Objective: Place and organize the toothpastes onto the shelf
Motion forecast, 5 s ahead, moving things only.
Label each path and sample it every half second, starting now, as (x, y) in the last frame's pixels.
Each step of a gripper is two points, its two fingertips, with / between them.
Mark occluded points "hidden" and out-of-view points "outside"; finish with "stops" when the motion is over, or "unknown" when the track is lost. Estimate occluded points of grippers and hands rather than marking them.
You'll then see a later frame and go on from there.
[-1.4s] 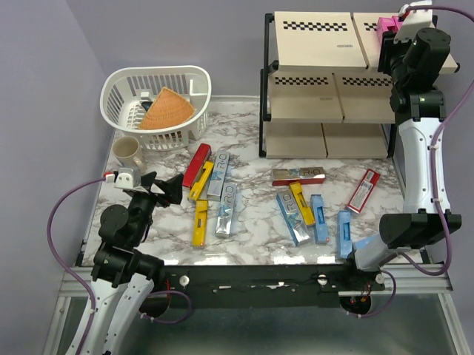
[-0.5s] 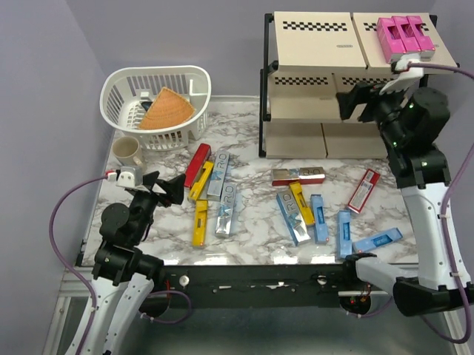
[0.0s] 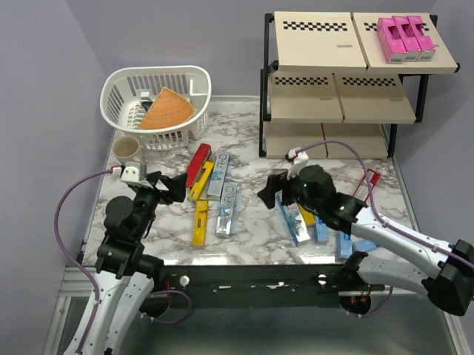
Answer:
silver-blue toothpaste box: (227, 210) (233, 210) (240, 209) (245, 209) (247, 209) (247, 209) (248, 210) (249, 208) (250, 206) (256, 202) (261, 195)
robot's left gripper: (161, 171)/(186, 173) (163, 171)/(187, 173) (162, 171)/(187, 173) (163, 171)/(187, 173) (167, 171)/(190, 173) (214, 181)/(236, 181) (234, 183)/(257, 182) (237, 194)/(252, 193) (244, 187)/(253, 184) (248, 185)/(254, 180) (249, 182)/(256, 174)
robot's right gripper: (260, 191)/(281, 183) (213, 227)/(234, 214) (212, 225)/(234, 214) (240, 228)/(260, 217) (244, 234)/(264, 223) (257, 220)/(281, 213) (268, 222)/(291, 217) (263, 223)/(284, 217) (257, 224)/(275, 217) (255, 221)/(272, 214) (262, 215)/(271, 211)

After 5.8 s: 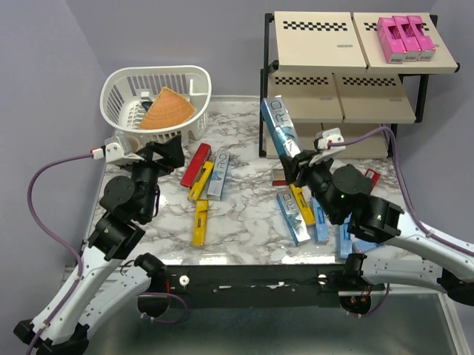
silver-blue toothpaste box: (281, 131) (306, 35) (291, 18) (293, 20) (295, 26) (292, 34) stops
robot's left gripper: (153, 143)/(179, 136) (160, 153)/(189, 154) (161, 154)/(190, 155) (163, 154)/(192, 156) (164, 154)/(192, 156) (165, 154)/(193, 156) (173, 156)/(200, 159) (199, 150)/(223, 154) (212, 147)/(234, 151) (214, 158)/(229, 161) (220, 167)/(232, 166)
robot's right gripper: (282, 153)/(297, 148) (298, 67)/(316, 65) (285, 38)/(302, 35) (284, 45)/(299, 43) (284, 44)/(302, 43) (280, 45)/(301, 44) (293, 56)/(326, 53) (310, 146)/(336, 143) (295, 183)/(316, 178) (291, 191)/(310, 183) (279, 203)/(295, 193)

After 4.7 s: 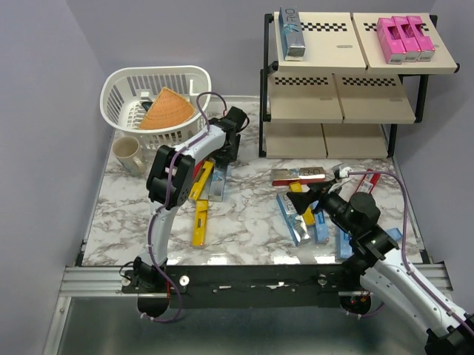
silver-blue toothpaste box: (219, 177) (229, 184) (238, 191) (240, 190) (241, 190) (243, 182) (261, 153) (292, 101) (327, 40) (326, 25) (316, 33)
robot's left gripper: (217, 160)/(229, 162) (223, 169)/(234, 166) (228, 179)/(239, 174) (230, 177)/(240, 170) (229, 176)/(240, 169) (208, 155)/(231, 145) (152, 146)/(180, 138) (144, 139)/(173, 132) (148, 138)/(177, 132) (153, 138)/(182, 133) (156, 138)/(185, 134)
robot's right gripper: (288, 192)/(307, 184) (268, 212)/(284, 199) (240, 221)/(258, 201) (235, 210)/(251, 195) (238, 206)/(250, 196) (243, 202)/(255, 192) (260, 177)/(275, 167) (304, 112)/(325, 105) (343, 48)/(367, 46) (315, 40)/(334, 36) (309, 43)/(326, 40)

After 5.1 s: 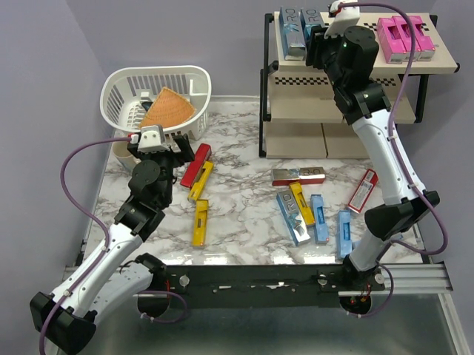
silver-blue toothpaste box: (293, 217) (293, 217) (293, 217) (293, 217) (293, 217) (293, 217) (293, 217) (293, 217) (293, 217) (291, 217) (279, 216)
robot's left gripper: (156, 138)/(185, 134) (158, 138)/(187, 134) (161, 138)/(189, 135) (162, 138)/(191, 135) (164, 138)/(192, 136) (165, 138)/(193, 136) (165, 138)/(194, 136) (168, 138)/(196, 137) (170, 138)/(198, 137) (174, 139)/(201, 139) (175, 140)/(203, 140)
robot's right gripper: (308, 42)/(326, 40) (309, 42)/(326, 40) (309, 38)/(334, 35) (322, 41)/(344, 41) (315, 43)/(331, 45) (312, 40)/(323, 42) (308, 39)/(321, 41) (324, 85)/(347, 85) (296, 187)/(315, 188) (284, 233)/(305, 232) (264, 239)/(276, 234)

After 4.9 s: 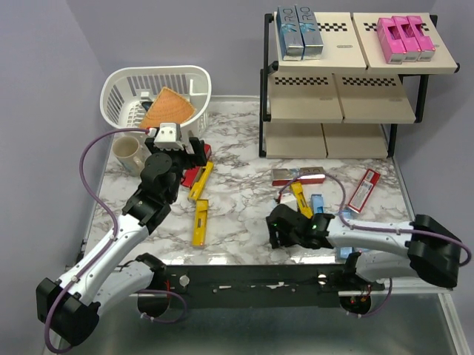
silver-blue toothpaste box: (290, 217) (249, 211) (249, 211) (253, 208) (258, 214) (276, 161) (311, 97) (357, 32) (348, 34) (339, 36) (333, 37)
robot's right gripper: (271, 240)/(288, 235) (247, 236)/(259, 229) (245, 232)/(261, 225) (254, 228)/(269, 224) (260, 232)/(273, 228) (264, 204)/(278, 197) (313, 130)/(331, 125) (347, 58)/(368, 55) (336, 50)/(353, 46) (329, 51)/(353, 47) (335, 53)/(357, 50)

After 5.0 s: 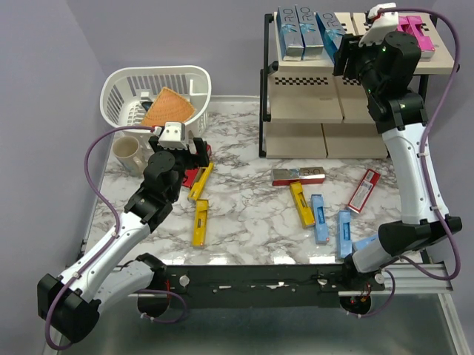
robot's left gripper: (178, 140)/(205, 141) (178, 140)/(206, 142) (178, 140)/(206, 142) (178, 140)/(206, 142) (178, 140)/(206, 142) (179, 140)/(206, 142) (181, 134)/(209, 137) (202, 58)/(232, 58) (231, 27)/(260, 28) (241, 27)/(269, 30) (248, 26)/(276, 32)
robot's right gripper: (335, 53)/(357, 50) (333, 50)/(350, 48) (330, 48)/(346, 46) (321, 47)/(342, 45) (321, 46)/(343, 44) (318, 44)/(340, 42) (320, 52)/(344, 49) (330, 127)/(356, 123) (321, 164)/(343, 157) (319, 171)/(341, 162) (319, 172)/(341, 163)

